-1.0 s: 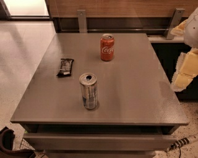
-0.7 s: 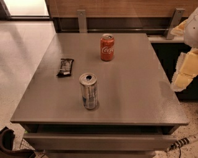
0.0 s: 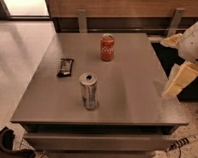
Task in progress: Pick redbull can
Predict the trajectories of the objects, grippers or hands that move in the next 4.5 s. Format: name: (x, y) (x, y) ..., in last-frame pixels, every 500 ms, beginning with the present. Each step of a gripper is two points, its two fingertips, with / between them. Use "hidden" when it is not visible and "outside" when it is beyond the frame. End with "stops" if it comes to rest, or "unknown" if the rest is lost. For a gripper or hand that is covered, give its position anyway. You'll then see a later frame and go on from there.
robot gripper: (161, 43)/(165, 97) (149, 56)/(152, 107) (135, 62)/(137, 111) (122, 65)/(125, 113) (115, 66)/(116, 114) (107, 68)/(107, 115) (97, 72)/(97, 115) (89, 77)/(88, 111) (87, 84)/(85, 100) (86, 84)/(84, 100)

